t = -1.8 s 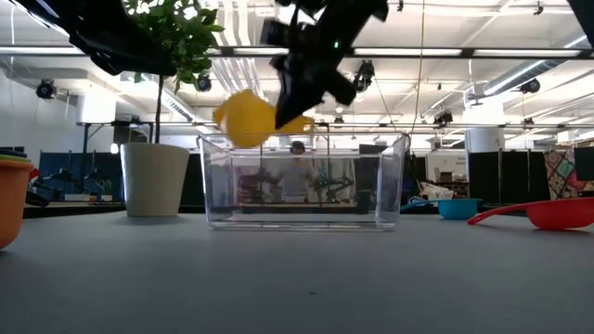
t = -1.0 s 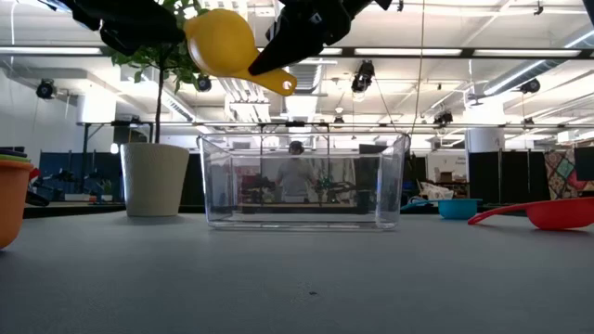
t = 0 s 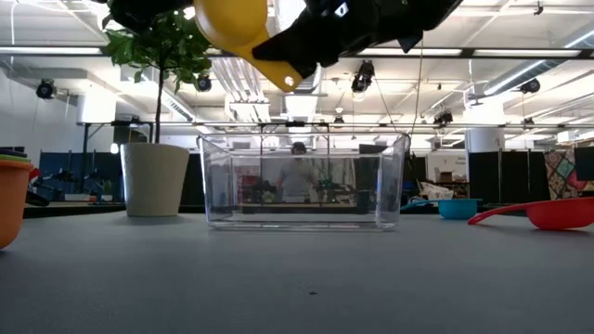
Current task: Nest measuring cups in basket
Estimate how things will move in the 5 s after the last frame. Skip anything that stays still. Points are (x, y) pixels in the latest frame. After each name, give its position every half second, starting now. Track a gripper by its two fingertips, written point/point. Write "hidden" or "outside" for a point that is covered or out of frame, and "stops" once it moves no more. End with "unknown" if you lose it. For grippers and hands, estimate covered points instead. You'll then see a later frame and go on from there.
yellow measuring cup: (240, 28) (245, 25) (249, 22) (253, 19) (243, 18) (232, 17) (220, 15) (205, 16) (149, 30) (58, 56) (11, 68)
robot's left gripper: outside outside outside outside outside outside outside outside outside (33, 43)/(33, 43) outside
robot's right gripper: (259, 38)/(259, 38) (262, 36)/(262, 36) (261, 25)/(261, 25) (264, 14)/(264, 14) outside outside outside outside (256, 3)/(244, 27) (285, 9)/(276, 26) (319, 11)/(310, 29)

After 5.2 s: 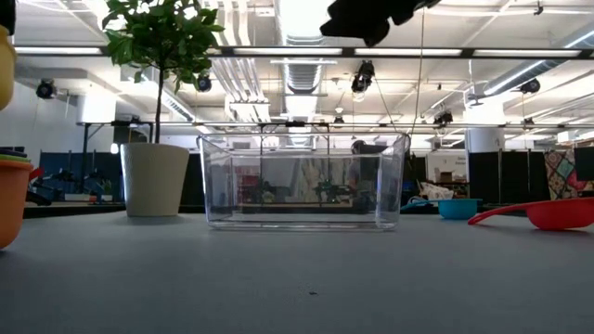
yellow measuring cup: (6, 69) (2, 96) (8, 122) (8, 137) (8, 138) (9, 144) (10, 161) stops
robot's left gripper: outside outside outside outside (13, 27)/outside (2, 69)/(2, 69) outside (6, 83)/(6, 83) outside (89, 46)/(89, 46) outside
robot's right gripper: (333, 0)/(325, 19) (344, 4)/(336, 24) (345, 1)/(337, 21) outside/(336, 18) outside/(335, 15) outside/(334, 10) outside/(332, 10) outside (404, 61)/(412, 67) (426, 134)/(435, 134) (437, 172)/(443, 172)

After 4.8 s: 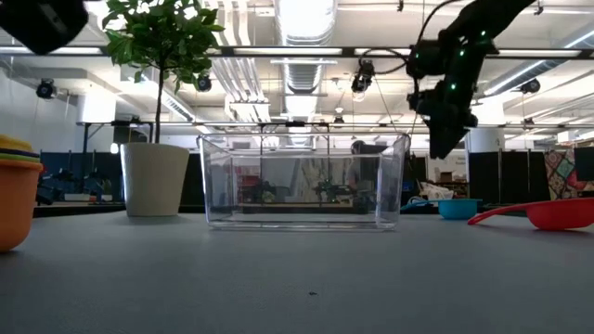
light blue measuring cup: (455, 208) (454, 207) (453, 207) (444, 197) (397, 148) (351, 99) (304, 89) (279, 94) (275, 91) stops
robot's left gripper: outside outside outside outside outside outside outside (205, 26)/(208, 39) (223, 56)/(226, 66) (238, 66)/(239, 71) (236, 69)/(236, 73)
robot's right gripper: (428, 158)/(434, 159) (453, 187)/(459, 187) (451, 205)/(457, 205) (449, 197)/(449, 197) (415, 117)/(415, 118) (364, 74)/(364, 74) (304, 82)/(304, 82) (282, 86)/(282, 86) (280, 78)/(280, 78) stops

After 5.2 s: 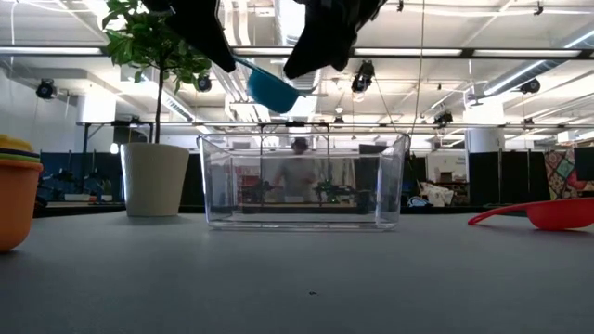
light blue measuring cup: (268, 88) (199, 49) (84, 27) (33, 74) (17, 136) (16, 154) stops
red measuring cup: (553, 213) (553, 213) (553, 213) (553, 213) (553, 213) (553, 213) (553, 213) (553, 213) (553, 213) (545, 207) (483, 156)
robot's left gripper: (230, 67)/(231, 70) (153, 25)/(147, 20) outside outside outside outside outside (89, 53)/(76, 37) (118, 33)/(111, 23) outside outside
robot's right gripper: (288, 63)/(289, 67) (306, 22)/(307, 33) (304, 27)/(305, 38) (303, 26)/(304, 36) (302, 24)/(303, 35) (367, 42)/(366, 51) (452, 95)/(451, 102) (504, 134)/(506, 139) (555, 174)/(557, 179) (561, 202)/(564, 207) (519, 183)/(519, 183)

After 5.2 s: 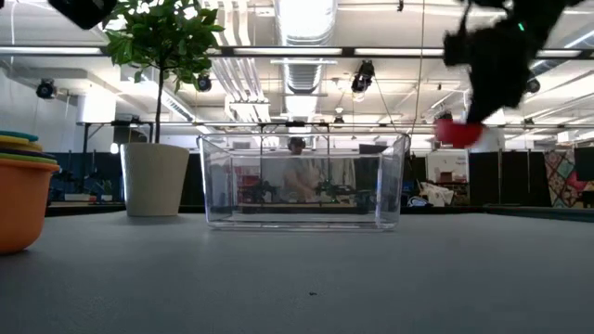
red measuring cup: (455, 133) (347, 95) (290, 73) (271, 64) (273, 65) (274, 65) (274, 66) (275, 64) (276, 61) (279, 58) (278, 77)
robot's left gripper: outside outside (197, 17)/(184, 6) (217, 32)/(206, 30) (241, 45)/(222, 21) (241, 48)/(220, 20) (244, 63)/(229, 43) (242, 83)/(222, 63) (253, 58)/(236, 39) (244, 63)/(228, 46) (239, 64)/(226, 53)
robot's right gripper: (465, 126)/(465, 126) (351, 77)/(351, 77) (289, 75)/(289, 75) (288, 61)/(288, 61) (293, 61)/(293, 61) stops

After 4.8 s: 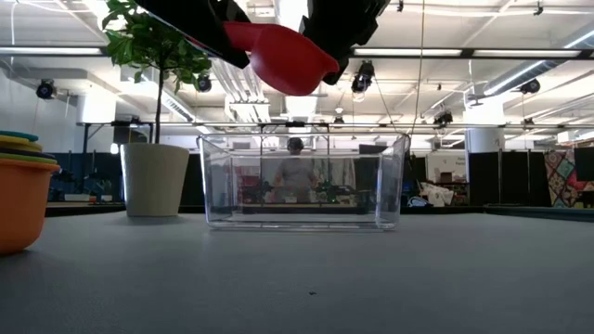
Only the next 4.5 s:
red measuring cup: (282, 56) (271, 110) (260, 165) (250, 219) (248, 219) (253, 218) (203, 81) (41, 40) (10, 88) (13, 128)
robot's left gripper: (240, 63)/(226, 52) (227, 67)/(220, 61) (206, 65)/(206, 65) (214, 58)/(210, 54) (222, 180)/(183, 184) (224, 227)/(192, 241) (201, 124)/(200, 124) outside outside outside
robot's right gripper: (293, 60)/(293, 60) (297, 49)/(294, 57) (306, 21)/(300, 39) (335, 7)/(329, 24) (394, 20)/(378, 37) (389, 15)/(374, 32) outside/(380, 16) outside outside/(384, 5) outside/(386, 6)

